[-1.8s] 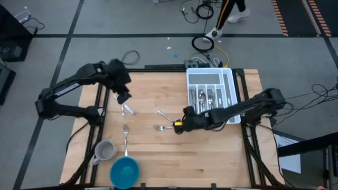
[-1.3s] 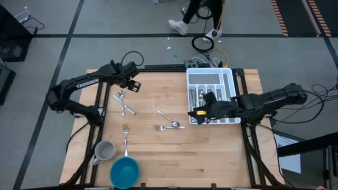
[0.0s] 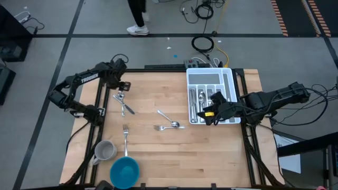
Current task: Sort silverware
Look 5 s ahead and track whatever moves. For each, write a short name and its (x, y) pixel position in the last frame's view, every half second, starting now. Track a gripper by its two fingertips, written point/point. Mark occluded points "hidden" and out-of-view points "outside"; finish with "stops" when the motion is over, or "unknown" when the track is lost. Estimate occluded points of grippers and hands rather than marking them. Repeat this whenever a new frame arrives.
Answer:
silver spoon: (122, 103) (122, 103) (124, 101) (126, 102) (131, 102) (140, 100) (156, 96) (175, 98) (192, 99) (200, 101) (202, 103)
robot's left gripper: (116, 89)/(121, 90) (116, 91)/(122, 91) (119, 95)/(124, 96) (127, 95)/(127, 95) (128, 96)/(128, 96) (138, 92)/(139, 92) (154, 85)/(154, 85) (174, 88)/(174, 88) (193, 87)/(193, 87) (199, 92)/(199, 92) (199, 92)/(199, 92)
robot's right gripper: (197, 113)/(203, 109) (197, 112)/(202, 108) (196, 113)/(202, 109) (196, 112)/(202, 109) (196, 113)/(202, 108) (204, 106)/(210, 102) (217, 97)/(221, 94) (220, 94)/(224, 91) (220, 92)/(224, 88) stops

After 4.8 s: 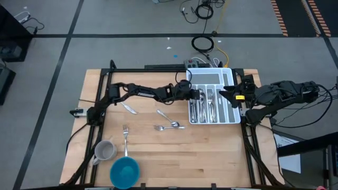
robot's left gripper: (199, 93)/(199, 93) (202, 96)/(202, 96) (201, 98)/(201, 98) (200, 99)/(202, 100) (199, 95)/(202, 97) (194, 91)/(195, 94) (153, 85)/(153, 89) (128, 93)/(129, 97) (117, 95)/(118, 98) (119, 97)/(119, 97) (118, 98)/(118, 98)
robot's right gripper: (219, 91)/(224, 88) (219, 92)/(223, 88) (219, 92)/(223, 88) (219, 93)/(223, 89) (218, 94)/(222, 90) (218, 94)/(222, 89) (213, 101)/(218, 95) (206, 106)/(211, 98) (194, 105)/(200, 99) (193, 105)/(195, 102) (192, 104)/(194, 102)

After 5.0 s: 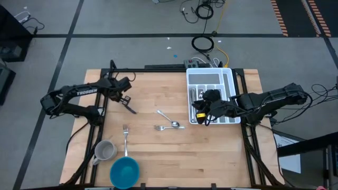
silver table knife: (125, 105) (125, 105) (126, 106) (127, 107) (126, 108) (138, 110) (152, 114) (160, 116) stops
robot's left gripper: (118, 98)/(118, 98) (116, 98)/(116, 98) (119, 99)/(119, 99) (131, 99)/(131, 99) (114, 103)/(114, 103) (117, 101)/(117, 101) (141, 105)/(141, 105) (151, 107)/(151, 107) (134, 99)/(134, 99) (121, 98)/(121, 98) (121, 98)/(121, 98)
robot's right gripper: (192, 104)/(194, 102) (192, 104)/(194, 102) (192, 104)/(194, 102) (192, 104)/(194, 102) (192, 104)/(194, 102) (192, 104)/(194, 102) (192, 104)/(194, 102) (172, 104)/(175, 100) (151, 104)/(154, 99) (148, 109)/(152, 103) (151, 110)/(154, 104)

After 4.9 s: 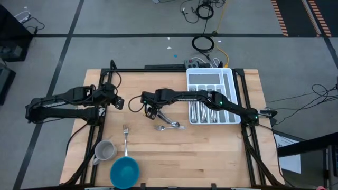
silver table knife: (160, 116) (160, 116) (161, 115) (165, 110) (169, 105) (172, 102) hidden hidden hidden hidden hidden
silver spoon: (169, 119) (169, 119) (170, 119) (172, 117) (175, 116) stops
robot's right gripper: (151, 109)/(154, 103) (150, 112)/(154, 106) (156, 117)/(157, 114) (155, 114)/(155, 114) (152, 107)/(152, 107) (177, 97)/(177, 97) (176, 99)/(176, 99) (176, 101)/(176, 101) (186, 100)/(186, 100) (215, 102)/(215, 102) (202, 102)/(202, 102)

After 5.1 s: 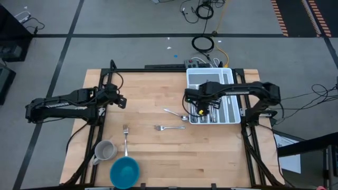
silver spoon: (177, 115) (177, 115) (177, 115) (177, 115) (177, 115) (177, 115) (177, 115) (177, 115) (177, 114) (175, 113) (173, 108)
robot's right gripper: (201, 102)/(201, 102) (195, 105)/(195, 105) (193, 110)/(193, 110) (193, 110)/(190, 110) (187, 99)/(185, 95) (172, 113)/(173, 107) (174, 122)/(175, 116) (171, 119)/(173, 113) (176, 116)/(179, 111) (177, 116)/(177, 116) (179, 102)/(179, 102)

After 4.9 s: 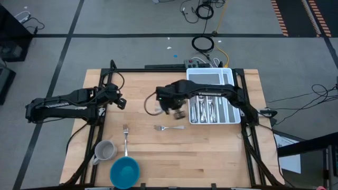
silver spoon: (170, 108) (188, 106) (208, 102) (211, 102) (206, 104) (203, 105) stops
robot's left gripper: (122, 95)/(122, 95) (122, 95)/(122, 95) (123, 93)/(123, 94) (126, 94)/(127, 94) (127, 95)/(127, 95) (127, 95)/(127, 95) (127, 95)/(127, 95) (128, 97)/(128, 97) (126, 124)/(126, 124) (126, 126)/(127, 127) (124, 120)/(126, 123)
robot's right gripper: (172, 106)/(172, 106) (186, 96)/(186, 96) (214, 97)/(214, 97) (206, 101)/(206, 101) (202, 106)/(202, 106) (201, 108)/(201, 108) (203, 107)/(200, 107) (196, 98)/(193, 95) (197, 94)/(196, 89) (201, 102)/(200, 97) (205, 108)/(204, 101)

